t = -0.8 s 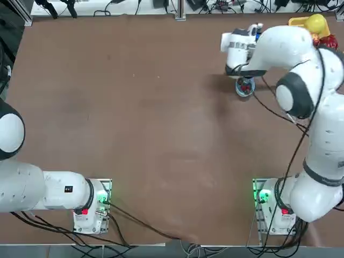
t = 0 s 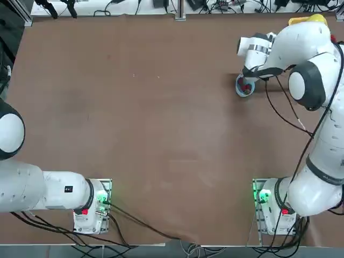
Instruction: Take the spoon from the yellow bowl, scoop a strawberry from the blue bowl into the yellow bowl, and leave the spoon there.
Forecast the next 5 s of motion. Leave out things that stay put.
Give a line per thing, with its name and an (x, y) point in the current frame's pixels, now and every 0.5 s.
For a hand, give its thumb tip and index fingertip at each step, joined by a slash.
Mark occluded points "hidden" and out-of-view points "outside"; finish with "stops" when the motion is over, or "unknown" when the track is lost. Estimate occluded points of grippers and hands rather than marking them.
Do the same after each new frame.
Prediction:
right black robot hand: (263, 69)/(252, 73) (263, 71)/(251, 76) (263, 71)/(251, 77) (263, 72)/(252, 77) (266, 71)/(254, 76) (269, 70)/(258, 75) (275, 71)/(264, 76) (280, 70)/(269, 76) (285, 67)/(274, 76) (291, 65)/(279, 76) (295, 56)/(279, 66)

